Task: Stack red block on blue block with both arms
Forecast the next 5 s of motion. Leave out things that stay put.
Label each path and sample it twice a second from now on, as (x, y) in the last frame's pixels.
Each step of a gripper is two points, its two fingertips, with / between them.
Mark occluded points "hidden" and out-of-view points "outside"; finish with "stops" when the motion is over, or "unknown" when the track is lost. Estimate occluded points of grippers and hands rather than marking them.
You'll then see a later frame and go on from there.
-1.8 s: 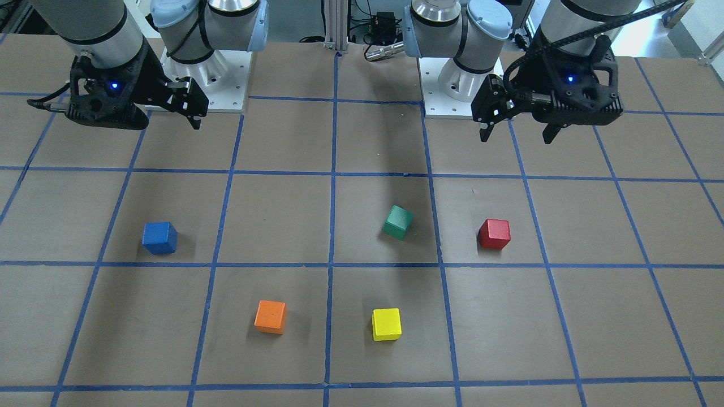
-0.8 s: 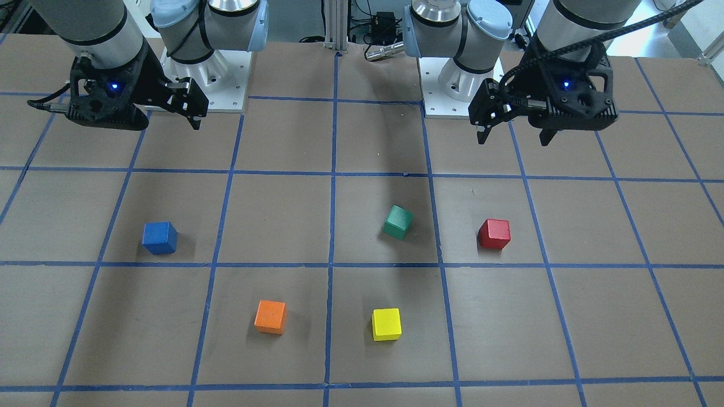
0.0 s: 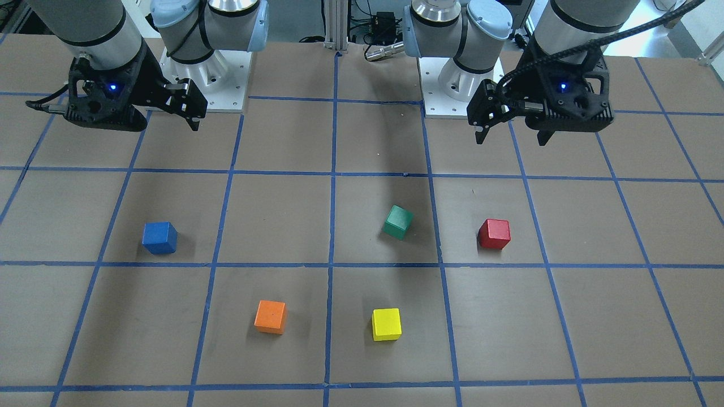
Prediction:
red block: (494, 234) (494, 234) (494, 234) (494, 234) (494, 234) (489, 236) (485, 237) hidden hidden hidden (303, 219)
robot's left gripper: (537, 143)/(481, 141) (540, 172)/(489, 173) (529, 218)/(487, 218) (513, 231)/(476, 230) (511, 234)/(476, 232) (504, 238)/(481, 237) (443, 238)/(419, 237) (355, 221)/(331, 222) (320, 213)/(298, 215) (319, 213)/(292, 215) (370, 209)/(326, 208)

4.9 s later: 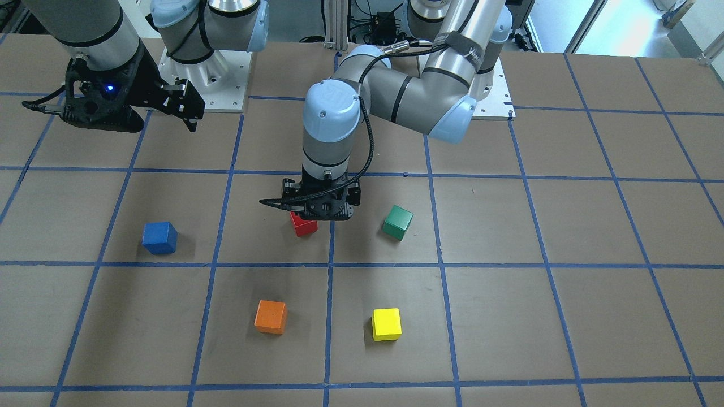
red block: (303, 219) (303, 219) (303, 219) (303, 219) (303, 219) (303, 219) (303, 219) (303, 219) (296, 219) (279, 217) (261, 216)
robot's left gripper: (358, 211)/(315, 210) (453, 185)/(404, 181) (513, 147)/(458, 142) (516, 160)/(461, 154) (532, 149)/(475, 147) stops
robot's right gripper: (193, 129)/(139, 124) (201, 133)/(147, 129) (260, 170)/(208, 174) (284, 189)/(238, 196) (297, 196)/(255, 205) (312, 202)/(272, 213) (317, 205)/(279, 216) (319, 209)/(281, 220) (315, 211)/(285, 220) (311, 214)/(289, 220) (284, 208)/(258, 213)

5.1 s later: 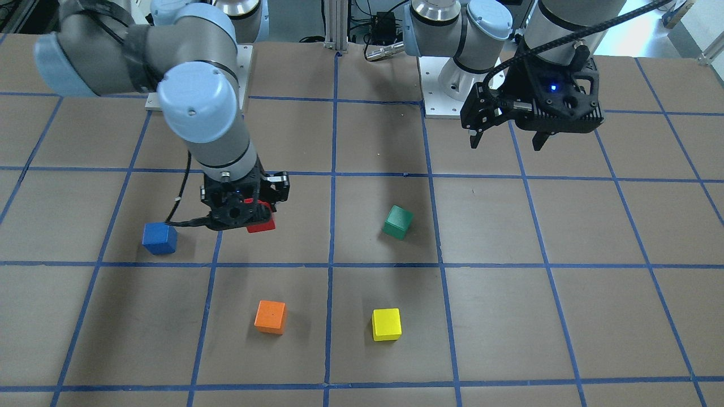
red block: (259, 216) (187, 207) (138, 204) (140, 214) (142, 221) (145, 223) (149, 223) stops
robot's right gripper: (275, 207)/(247, 212) (188, 200)/(157, 200) (152, 200)/(122, 201) (156, 213)/(127, 216) (156, 216)/(129, 218) (163, 220)/(136, 222) (164, 221)/(138, 224) (167, 220)/(141, 222) stops

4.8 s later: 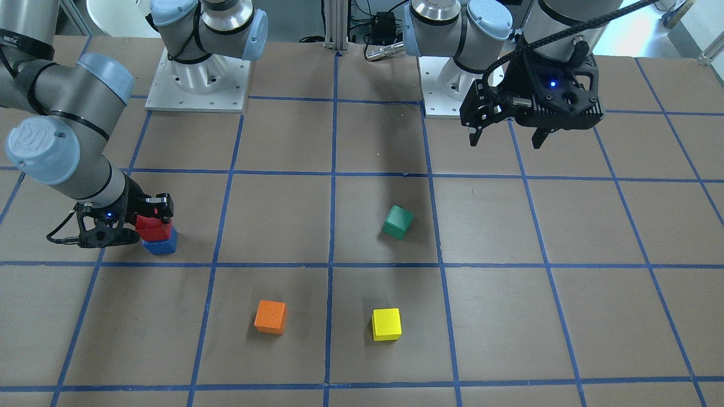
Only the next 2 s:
robot's right gripper: (167, 220)/(141, 223) (172, 218)/(128, 222) (161, 206)/(113, 209) (167, 181)/(113, 180) (197, 148)/(142, 146)

